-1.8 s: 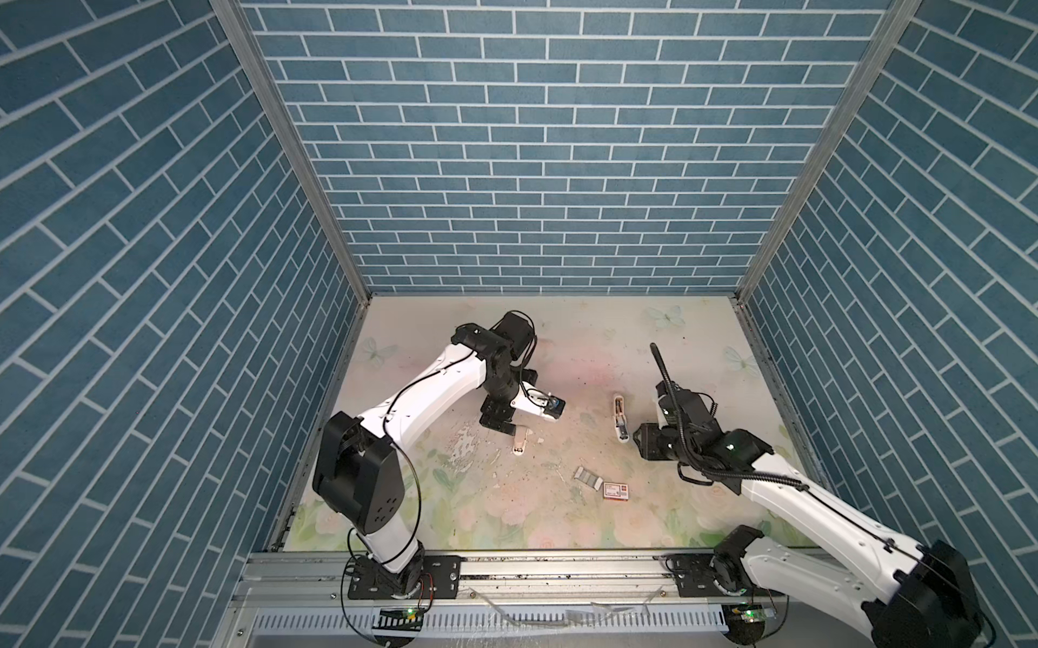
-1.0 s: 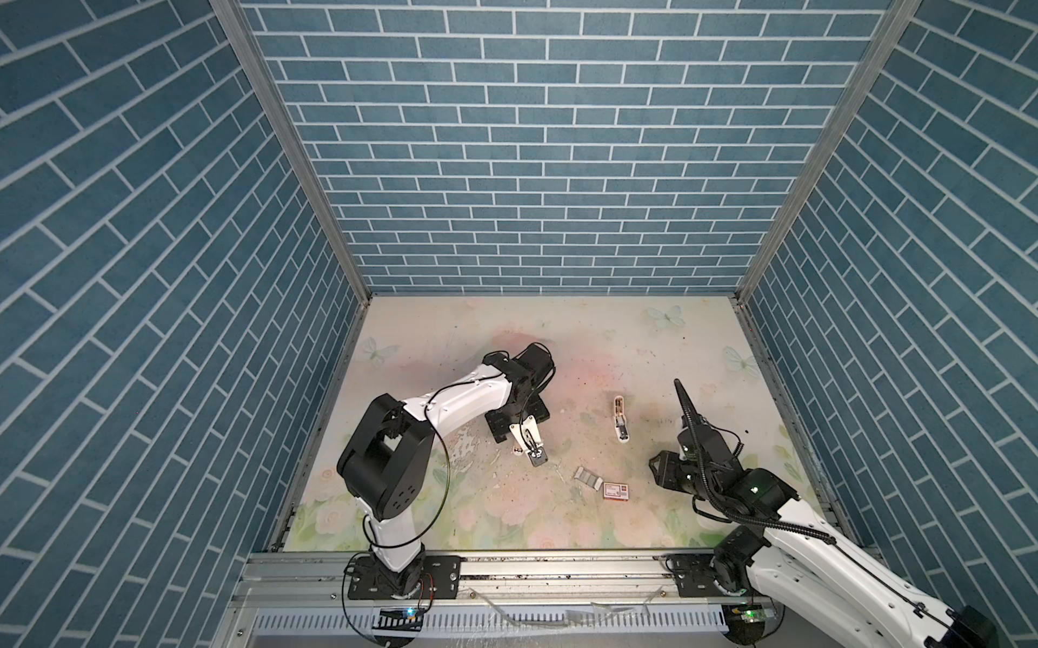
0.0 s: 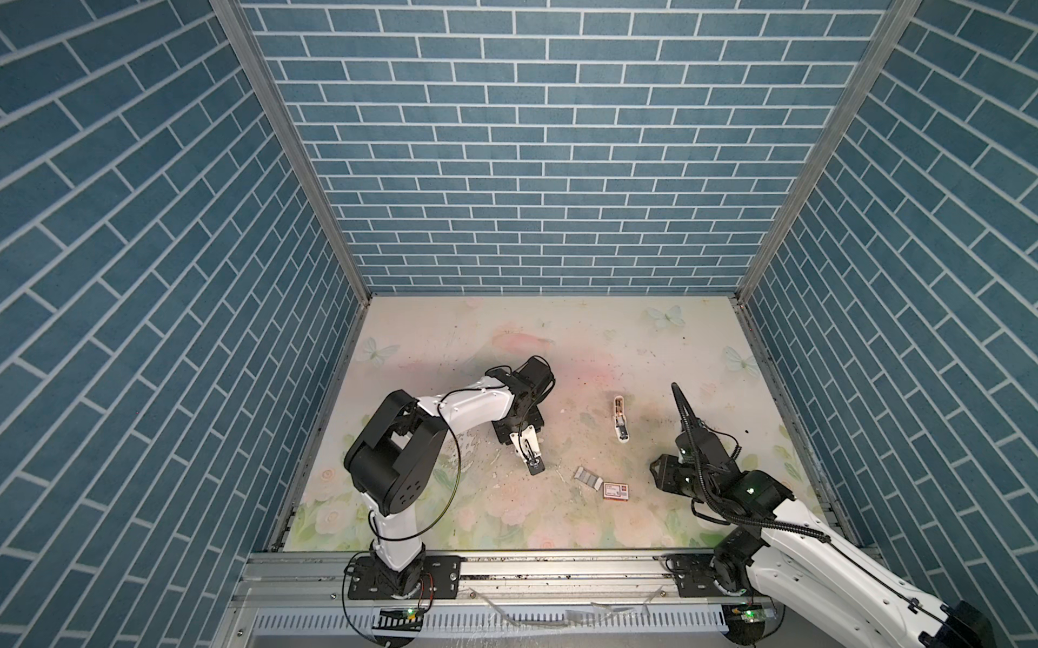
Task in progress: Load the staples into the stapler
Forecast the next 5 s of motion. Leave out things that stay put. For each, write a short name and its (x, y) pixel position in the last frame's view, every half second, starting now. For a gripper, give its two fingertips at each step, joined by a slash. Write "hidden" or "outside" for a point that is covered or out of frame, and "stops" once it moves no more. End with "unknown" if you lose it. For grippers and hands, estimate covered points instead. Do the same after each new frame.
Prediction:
small pink and white stapler: hidden hidden (524, 444) (524, 444) (524, 444) (527, 442) (542, 431) (551, 426) (559, 423) (563, 420) (567, 417)
robot's left gripper: (528, 432)/(514, 438) (524, 435)/(512, 441) (525, 443)/(510, 453) (526, 442)/(511, 452) (525, 442)/(514, 450) (526, 438)/(519, 444) (543, 419)/(541, 429) (551, 418)/(550, 428) (558, 416)/(558, 427) (562, 411)/(562, 422) (575, 403)/(577, 414)
robot's right gripper: (651, 467)/(666, 471) (650, 467)/(665, 470) (649, 467)/(664, 470) (650, 467)/(664, 470) (649, 467)/(663, 471) (649, 466)/(662, 469) (612, 438)/(623, 440) (579, 425)/(586, 426) (573, 423)/(580, 425) stops

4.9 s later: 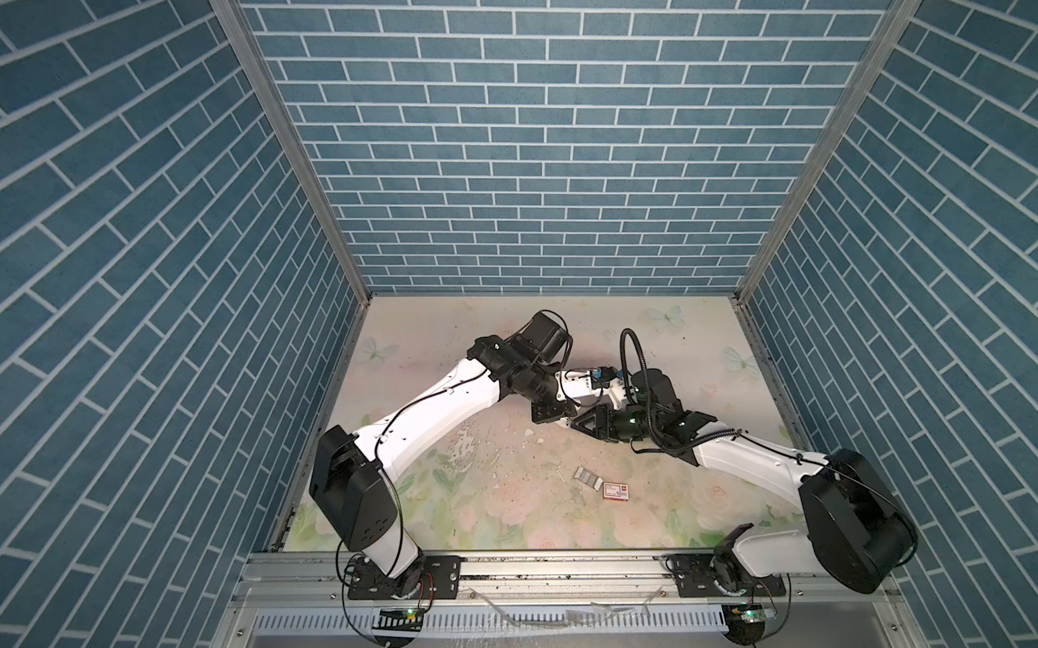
small pink and white stapler: (566, 418) (569, 415) (583, 412) (593, 419) (595, 421) (595, 424) (596, 422) (596, 411) (585, 416) stops
robot's left gripper: (573, 404)/(574, 415) (577, 401)/(579, 411) (591, 395)/(593, 403) (597, 404)/(598, 411) (600, 406)/(600, 413) (600, 409)/(600, 415) (588, 392)/(594, 415) (485, 331)/(511, 349) (483, 335)/(510, 350) (484, 343)/(511, 358) (484, 344)/(511, 359)
robot's right gripper: (571, 424)/(577, 426) (578, 429)/(587, 431) (593, 427)/(603, 424) (585, 422)/(593, 418) (582, 425)/(587, 420) (582, 427)/(584, 423) (584, 424)/(588, 422) (586, 411)/(594, 411) (573, 418)/(583, 417) stops

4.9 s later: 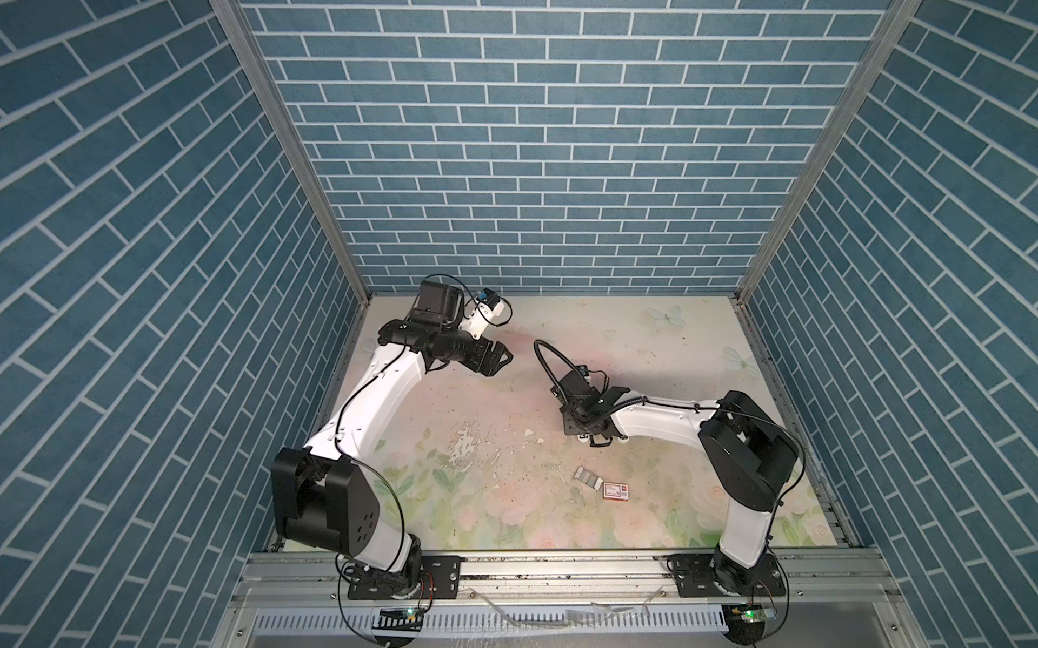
robot's right gripper: (573, 418)/(584, 417) (573, 418)/(584, 417) (575, 423)/(588, 422) (577, 426)/(592, 425) (575, 429)/(588, 428) (583, 462)/(592, 463) (582, 471)/(590, 472) (583, 474)/(591, 476) stops

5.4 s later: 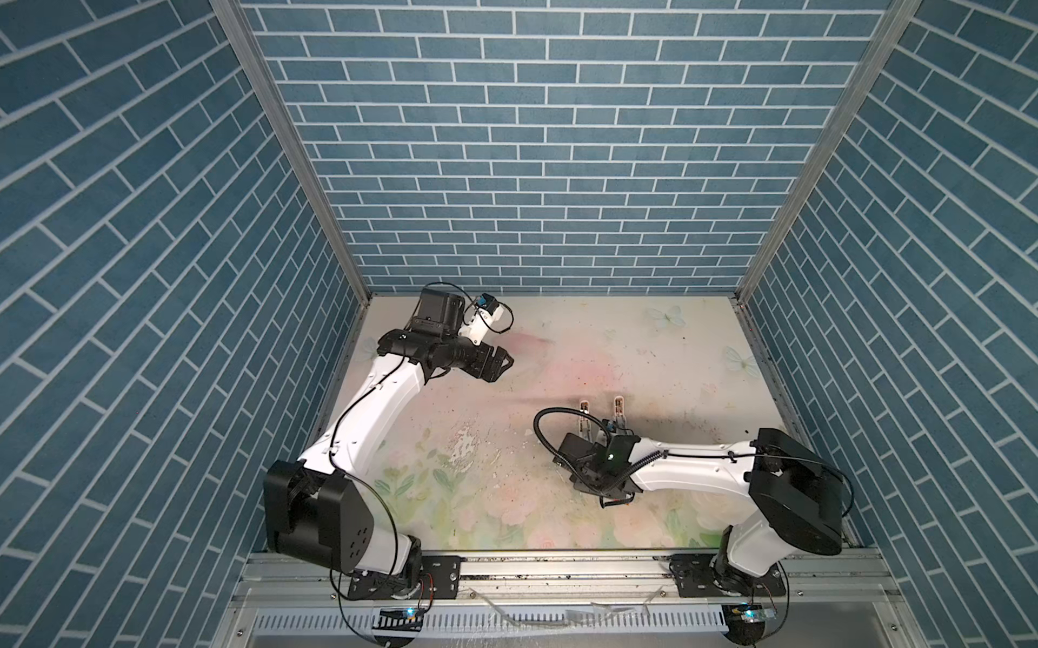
robot's right gripper: (590, 479)/(599, 480) (590, 480)/(598, 481) (592, 480)/(597, 480) (592, 475)/(597, 475) (592, 460)/(596, 461) (590, 426)/(594, 426) (582, 416)/(586, 416) stops

